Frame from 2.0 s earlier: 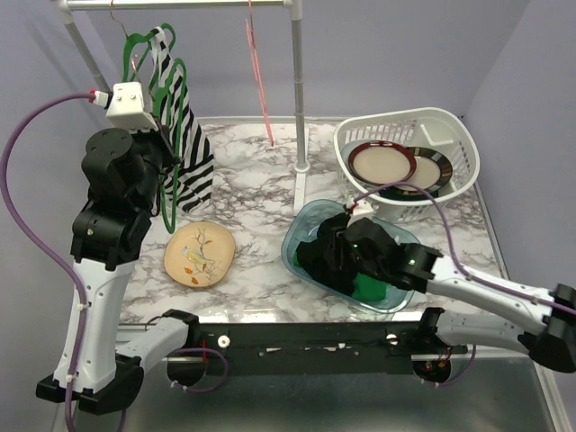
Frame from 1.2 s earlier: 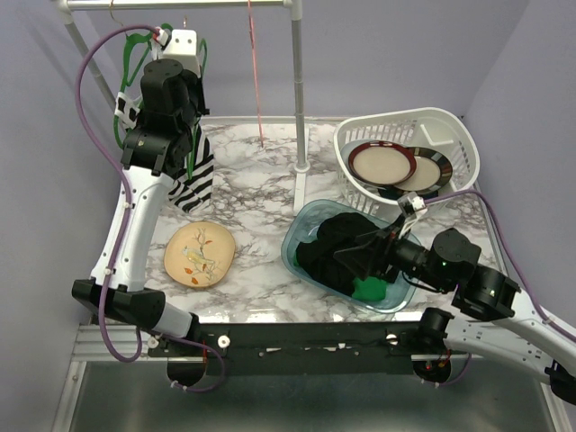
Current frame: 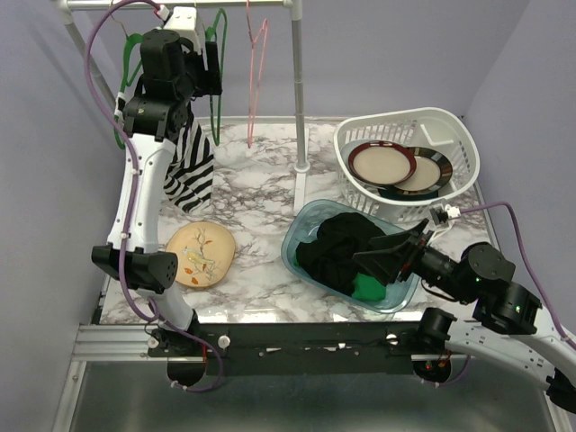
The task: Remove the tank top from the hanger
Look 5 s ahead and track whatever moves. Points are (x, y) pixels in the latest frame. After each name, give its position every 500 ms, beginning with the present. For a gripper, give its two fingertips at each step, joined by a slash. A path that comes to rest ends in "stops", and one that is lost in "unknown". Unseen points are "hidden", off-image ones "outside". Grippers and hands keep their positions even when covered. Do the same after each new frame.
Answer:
black and white striped tank top: (176, 139) (176, 139) (176, 139) (176, 139) (176, 139) (176, 133) (175, 129) (175, 149) (185, 178) (202, 210) (221, 227)
green plastic hanger: (144, 77) (144, 77) (144, 77) (144, 77) (145, 75) (146, 69) (145, 68) (150, 99) (168, 156) (194, 204) (219, 223)
green plastic hanger: (214, 68) (207, 79) (212, 69) (211, 78) (208, 71) (212, 75) (207, 71) (209, 75) stops
robot's left gripper: (185, 71)/(216, 72) (121, 65)/(161, 59) (103, 74)/(131, 64) (124, 70)/(140, 65) (133, 65)/(133, 65) (132, 51)/(132, 51) (134, 64)/(134, 64) (134, 88)/(134, 88) (163, 145)/(163, 145) (180, 190)/(180, 190) (217, 222)/(217, 222)
robot's right gripper: (354, 253)/(370, 239) (348, 255)/(364, 240) (352, 253)/(367, 236) (355, 251)/(370, 233) (356, 251)/(371, 233) (351, 250)/(367, 232) (354, 248)/(369, 230) (348, 243)/(363, 224) (316, 219)/(337, 201) (262, 192)/(285, 178) (255, 194)/(273, 183)

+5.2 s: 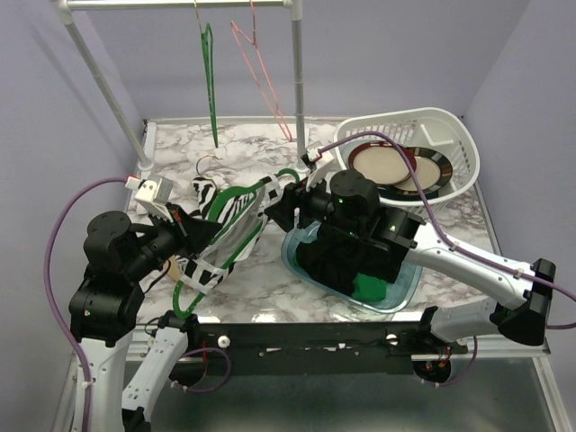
black and white striped tank top: (227, 231) (233, 230) (236, 233) (243, 232) (252, 225) (259, 221) (259, 226) (247, 235) (231, 239) (231, 245) (232, 247)
green plastic hanger: (227, 227) (231, 222) (231, 223) (231, 221) (231, 219) (231, 212) (229, 196) (211, 164) (177, 121) (163, 97) (161, 87)
robot's left gripper: (222, 223)/(222, 223) (225, 217)/(225, 217) (227, 219)/(227, 219) (223, 219)/(223, 219) (220, 213)/(220, 213) (218, 213)/(218, 213) (212, 202)/(212, 202) (187, 177)/(187, 177) (165, 149)/(165, 149) (155, 128)/(155, 128) (152, 115)/(152, 115)
robot's right gripper: (264, 209)/(283, 197) (266, 200)/(288, 189) (274, 180)/(280, 178) (298, 164)/(298, 164) (309, 160)/(313, 159) (318, 161)/(318, 161) (302, 186)/(302, 186) (269, 230)/(269, 230) (260, 272)/(260, 272) (267, 289)/(267, 289) (261, 294)/(261, 294)

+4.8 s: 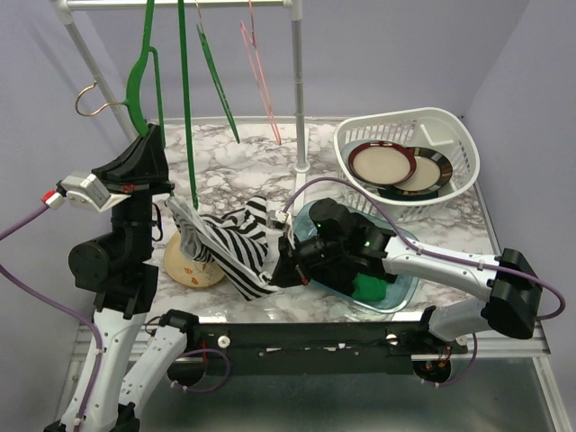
black and white striped tank top: (232, 246) (232, 249) (243, 258) (285, 214) (347, 175) (361, 180) (359, 225) (352, 243) (344, 258) (340, 261) (342, 263)
green plastic hanger: (159, 92) (165, 77) (156, 88) (153, 147) stops
robot's left gripper: (154, 122)/(154, 122) (164, 109)/(164, 109) (152, 111)/(152, 111) (149, 156)/(149, 156) (147, 159)/(147, 159) (147, 159)/(147, 159) (148, 158)/(148, 158) (149, 156)/(149, 156) stops
robot's right gripper: (268, 288)/(268, 288) (264, 305)/(264, 305) (258, 254)/(258, 254) (292, 114)/(292, 114) (361, 40)/(361, 40) (406, 56)/(406, 56) (350, 138)/(350, 138) (329, 195)/(329, 195) (344, 244)/(344, 244) (332, 250)/(336, 250) (340, 224)/(356, 222)

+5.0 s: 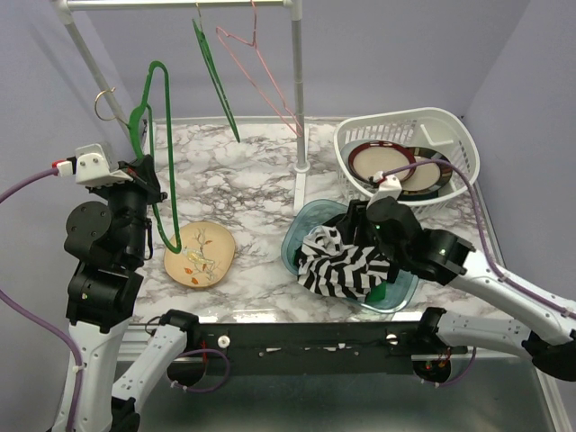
green plastic hanger: (154, 148) (154, 148) (158, 139) (152, 128) (155, 113) (155, 85) (147, 68) (156, 73) (149, 74) (157, 75) (154, 76)
robot's left gripper: (149, 154)/(149, 154) (149, 154)/(149, 154) (152, 140)/(152, 140) (144, 123)/(144, 123) (151, 107)/(151, 107) (153, 77)/(153, 77) (142, 65)/(142, 65) (132, 70)/(155, 67) (125, 100)/(164, 91) (203, 145)/(234, 147) (227, 175)/(250, 186)
robot's right gripper: (338, 224)/(356, 222) (325, 276)/(326, 276) (337, 262)/(337, 262) (330, 253)/(344, 250) (335, 245)/(360, 234) (346, 247)/(367, 232) (352, 246)/(373, 231) (353, 245)/(375, 230) (358, 237)/(380, 224) (356, 220)/(382, 210) (350, 210)/(377, 203)

